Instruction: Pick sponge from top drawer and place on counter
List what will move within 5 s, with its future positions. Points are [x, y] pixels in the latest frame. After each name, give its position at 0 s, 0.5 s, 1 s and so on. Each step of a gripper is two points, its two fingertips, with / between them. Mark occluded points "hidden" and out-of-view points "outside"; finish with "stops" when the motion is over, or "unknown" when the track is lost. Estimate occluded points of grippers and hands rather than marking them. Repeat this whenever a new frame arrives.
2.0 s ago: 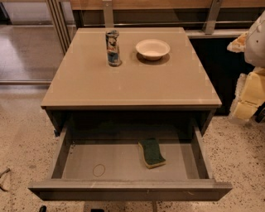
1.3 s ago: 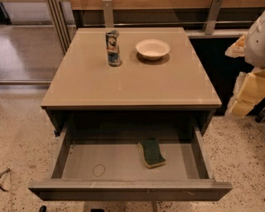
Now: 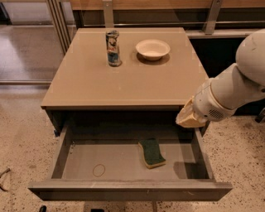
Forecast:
robot gripper: [178, 123]/[177, 119] [173, 130]/[173, 125] [171, 137]/[170, 132] [168, 148]/[167, 138] [166, 162]/[164, 135] [164, 176]/[160, 132] [158, 177]/[157, 131] [154, 176]/[152, 131] [152, 177]/[150, 130] [153, 178]/[151, 132] [152, 178]/[150, 133]

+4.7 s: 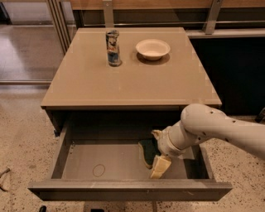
green and yellow sponge: [152, 153] [152, 153] [152, 153] [152, 156] [152, 156] [151, 154] [150, 146] [150, 132] [149, 124] [148, 115] [146, 106]
robot gripper: [153, 178]/[152, 132] [151, 178]/[150, 133] [149, 177]/[148, 135] [147, 172]/[146, 140] [147, 172]/[146, 141] [146, 170]/[145, 138] [145, 161]/[145, 130] [144, 147]/[143, 116] [144, 140]/[140, 108] [142, 132]/[138, 98] [140, 124]/[136, 88]

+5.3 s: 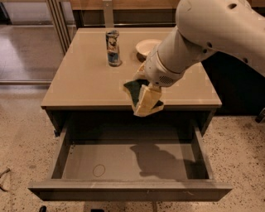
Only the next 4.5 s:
green and yellow sponge: [144, 96] [142, 91] [144, 87] [148, 83] [149, 82] [150, 83] [150, 84] [150, 83] stops
robot gripper: [138, 115]/[134, 78] [137, 110]/[133, 73] [139, 105]/[136, 70] [141, 100]/[141, 67] [142, 98]/[143, 67] [142, 98]/[144, 68] [143, 98]/[146, 69] [143, 98]/[147, 66] [144, 98]/[150, 59] [145, 98]/[152, 54]

